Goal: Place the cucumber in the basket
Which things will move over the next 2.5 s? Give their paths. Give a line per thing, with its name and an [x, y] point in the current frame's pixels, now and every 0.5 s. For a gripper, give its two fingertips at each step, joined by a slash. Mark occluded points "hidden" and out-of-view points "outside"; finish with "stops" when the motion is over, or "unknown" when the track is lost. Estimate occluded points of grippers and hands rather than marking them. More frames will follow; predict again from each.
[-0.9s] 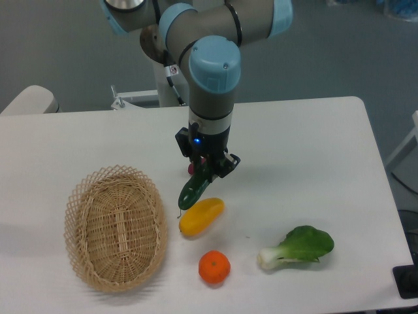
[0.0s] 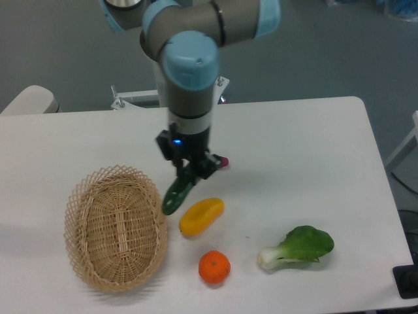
green cucumber: [185, 184] [133, 202] [118, 220] [116, 223] [119, 230] [121, 234]
robot gripper: [180, 176]/[195, 183] [126, 194]/[142, 199] [112, 214]/[127, 220] [109, 217]/[124, 223] [106, 218]/[133, 228] [125, 217]/[159, 233]

